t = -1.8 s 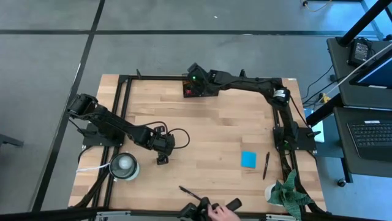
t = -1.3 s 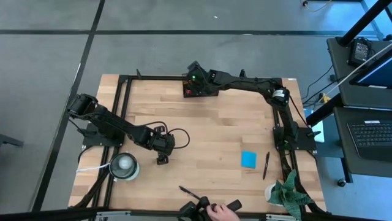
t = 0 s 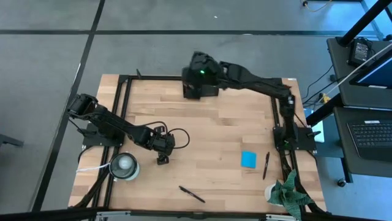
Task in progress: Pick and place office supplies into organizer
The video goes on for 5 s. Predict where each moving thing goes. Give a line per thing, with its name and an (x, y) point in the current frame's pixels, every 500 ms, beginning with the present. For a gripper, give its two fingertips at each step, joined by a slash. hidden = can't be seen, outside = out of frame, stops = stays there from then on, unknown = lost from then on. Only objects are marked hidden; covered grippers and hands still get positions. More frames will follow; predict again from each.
black pen: (192, 194) (192, 194) (192, 194) (192, 194) (192, 194) (192, 194) (191, 195) (191, 191) (192, 170) (192, 155) (189, 146)
robot's left gripper: (169, 144)/(170, 150) (172, 145)/(173, 151) (183, 159)/(182, 165) (183, 174)/(181, 180) (186, 187)/(183, 193) (185, 189)/(183, 195) (184, 191)/(183, 193) (186, 188)/(185, 189) (186, 169)/(186, 171) (183, 147)/(183, 148) (182, 141)/(182, 142)
robot's right gripper: (181, 75)/(183, 66) (203, 124)/(203, 116) (205, 156)/(205, 149) (206, 156)/(206, 148) (205, 155)/(206, 148) (205, 155)/(206, 148) (205, 155)/(206, 148) (205, 155)/(206, 148) (205, 155)/(206, 148) (203, 149)/(204, 142) (202, 144)/(203, 139)

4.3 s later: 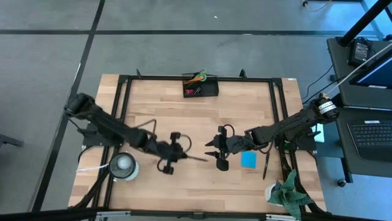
black pen: (193, 158) (190, 150) (188, 142) (191, 139) (194, 135) (195, 133) (195, 134) (195, 125) (194, 101) (190, 105) (189, 108)
robot's left gripper: (187, 156)/(187, 157) (182, 145)/(181, 146) (181, 137)/(181, 138) (186, 136)/(185, 137) (189, 131)/(188, 132) (189, 130)/(188, 131) (189, 128)/(188, 131) (182, 116)/(183, 123) (177, 108)/(178, 114) (178, 104)/(178, 110) (187, 105)/(186, 111)
robot's right gripper: (205, 153)/(205, 146) (202, 147)/(203, 142) (202, 144)/(203, 139) (201, 139)/(204, 134) (202, 143)/(203, 137) (202, 141)/(202, 139) (202, 140)/(202, 139) (202, 137)/(202, 136) (197, 109)/(197, 108) (196, 117)/(197, 115) (195, 117)/(195, 116)

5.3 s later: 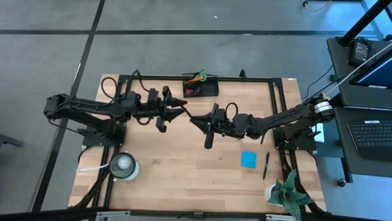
black pen: (187, 112) (186, 112) (187, 110) (187, 99) (186, 84) hidden hidden hidden (192, 79) stops
robot's left gripper: (187, 103)/(186, 109) (186, 106)/(186, 107) (186, 102)/(186, 103) (186, 91)/(186, 92) (185, 77)/(186, 78) (193, 66)/(193, 66) (194, 66)/(194, 66) (194, 73)/(194, 74) (193, 75)/(194, 77) (192, 67)/(194, 70) (194, 100)/(194, 104)
robot's right gripper: (191, 119)/(191, 118) (190, 120)/(191, 118) (189, 123)/(192, 115) (192, 125)/(197, 116) (195, 125)/(199, 117) (194, 128)/(199, 120) (194, 129)/(199, 121) (195, 130)/(200, 122) (195, 130)/(200, 122) (207, 131)/(212, 124) (239, 153)/(245, 147)

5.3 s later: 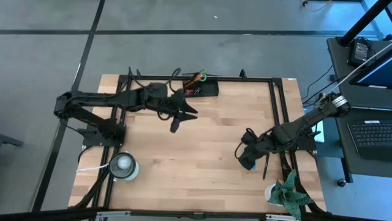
blue sticky note pad: (249, 160) (247, 160) (246, 160) (234, 156) (215, 151) (202, 148) stops
robot's left gripper: (197, 112)/(197, 117) (197, 121)/(197, 126) (197, 124)/(196, 128) (196, 126)/(195, 130) (199, 131)/(200, 135) (201, 142)/(201, 146) (198, 144)/(198, 144) (198, 143)/(198, 143) (196, 143)/(196, 143) stops
robot's right gripper: (243, 159)/(249, 153) (245, 162)/(250, 156) (248, 163)/(250, 160) (239, 161)/(239, 161) (216, 155)/(216, 155) (205, 150)/(206, 150) (205, 150)/(205, 150) (205, 150)/(205, 150) (203, 153)/(204, 151) (204, 152)/(206, 143) (211, 160)/(211, 150)

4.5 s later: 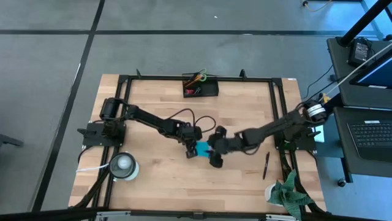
blue sticky note pad: (202, 149) (202, 149) (202, 149) (202, 149) (202, 149) (204, 147) (204, 147) (204, 147) (204, 144) (204, 134) (209, 99)
robot's left gripper: (195, 145)/(195, 145) (194, 145)/(195, 145) (195, 145)/(196, 145) (197, 144)/(197, 144) (197, 144)/(197, 144) (197, 145)/(197, 145) (197, 145)/(197, 145) (197, 144)/(197, 144) (198, 136)/(199, 138) (189, 119)/(190, 122) (180, 121)/(181, 124)
robot's right gripper: (204, 152)/(206, 143) (211, 160)/(211, 150) (210, 157)/(210, 148) (207, 156)/(205, 148) (206, 156)/(205, 149) (206, 151)/(205, 144) (206, 151)/(205, 145) (206, 151)/(206, 149) (207, 149)/(207, 149) (205, 136)/(204, 136) (213, 101)/(213, 101)

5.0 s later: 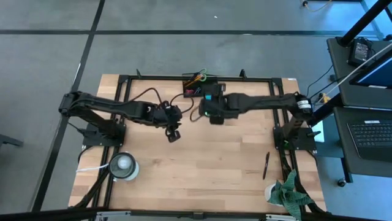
blue sticky note pad: (209, 99) hidden hidden hidden hidden hidden hidden hidden (208, 88) stops
robot's left gripper: (180, 121)/(181, 124) (174, 115)/(176, 118) (171, 113)/(173, 116) (171, 113)/(173, 116) (171, 113)/(173, 116) (171, 113)/(173, 116) (171, 113)/(173, 116) (171, 113)/(173, 116) (172, 113)/(173, 116) (179, 116)/(180, 119) (189, 125)/(190, 128)
robot's right gripper: (213, 101)/(213, 101) (210, 82)/(210, 82) (210, 84)/(211, 84) (210, 86)/(210, 85) (210, 85)/(210, 84) (210, 88)/(210, 87) (210, 90)/(210, 86) (209, 92)/(209, 88) (213, 109)/(216, 105) (227, 138)/(232, 135) (249, 159)/(255, 156)

